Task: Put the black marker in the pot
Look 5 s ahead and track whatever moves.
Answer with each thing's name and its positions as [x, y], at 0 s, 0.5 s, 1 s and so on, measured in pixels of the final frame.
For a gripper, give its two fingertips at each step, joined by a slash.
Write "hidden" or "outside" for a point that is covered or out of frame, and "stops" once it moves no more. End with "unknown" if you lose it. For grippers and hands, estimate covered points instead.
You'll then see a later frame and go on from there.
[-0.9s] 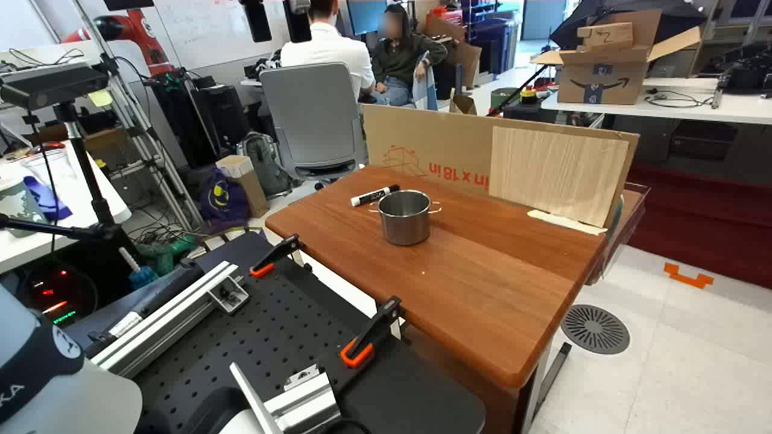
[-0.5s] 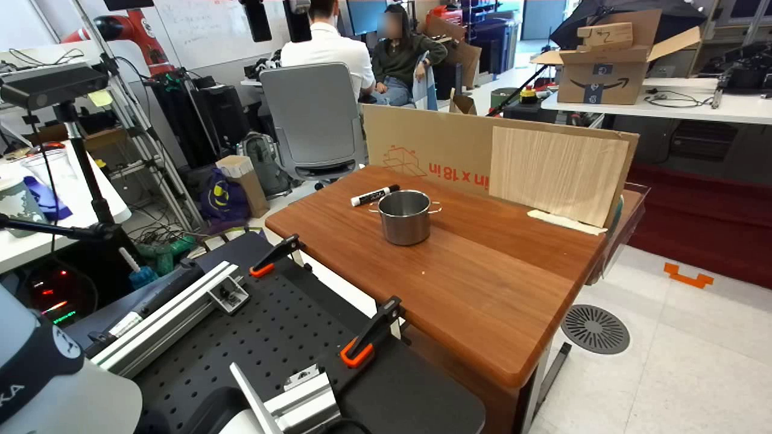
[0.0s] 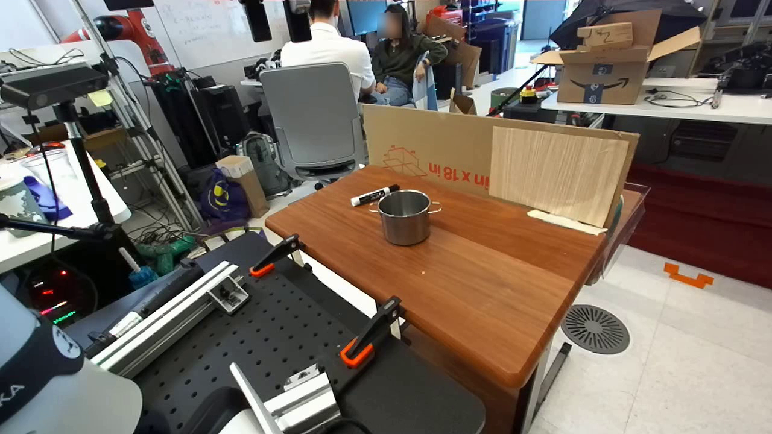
black and white marker: [375, 195] [375, 195] [375, 195] [375, 195] [375, 195] [375, 195] [375, 195] [375, 190] [374, 184] [375, 177] [390, 162]
gripper: [303, 40]/[266, 41] [302, 72]/[274, 65] [330, 99]/[312, 87] [362, 123]/[349, 107] [381, 149]/[370, 134] [383, 174]/[373, 161] [390, 192]/[381, 179] [389, 195]/[381, 186] [389, 190]/[387, 187] [391, 176]/[389, 174] [405, 138]/[401, 136]

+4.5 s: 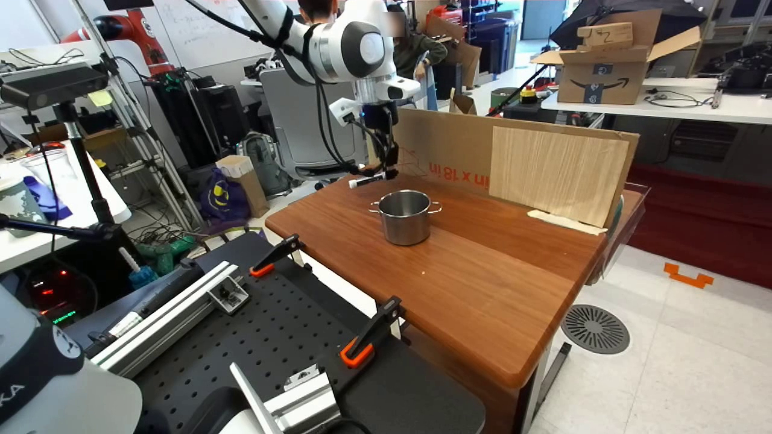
black and white marker: [374, 178] [389, 163] [404, 147] [403, 152] [390, 178] [397, 177] [407, 172] [412, 173] [413, 188] [412, 203] [411, 207]
gripper: [391, 178]/[389, 176] [404, 141]/[401, 139] [425, 120]/[422, 117] [423, 140]/[421, 137] [408, 169]/[407, 166] [414, 167]/[413, 163] [431, 160]/[430, 156] [433, 162]/[432, 158] [435, 176]/[434, 172] [431, 190]/[430, 185] [430, 191]/[426, 179]

